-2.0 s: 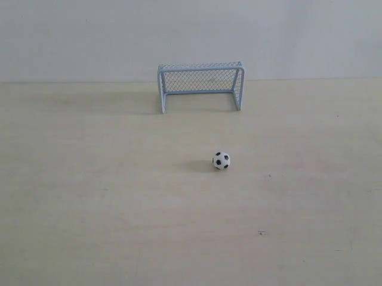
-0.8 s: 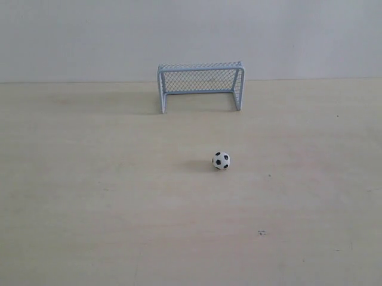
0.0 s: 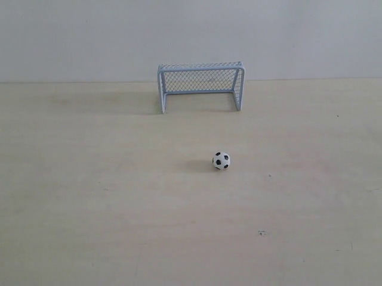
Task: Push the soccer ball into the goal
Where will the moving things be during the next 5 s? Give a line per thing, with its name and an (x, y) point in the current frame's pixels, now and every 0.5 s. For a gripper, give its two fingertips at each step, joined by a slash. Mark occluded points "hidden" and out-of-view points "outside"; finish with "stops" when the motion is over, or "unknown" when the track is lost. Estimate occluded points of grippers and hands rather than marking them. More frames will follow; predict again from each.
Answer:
small black and white soccer ball: (221, 161) (221, 161) (221, 161) (221, 161) (221, 161) (218, 156) (202, 134) (183, 138) (151, 200) (121, 255) hidden
black robot gripper: outside outside outside (245, 182)/(275, 193) (238, 190)/(267, 200) (234, 192)/(261, 203) (249, 171)/(268, 191) (273, 161)/(291, 194) (306, 163)/(334, 212) (319, 151)/(352, 207) (315, 141)/(344, 193)

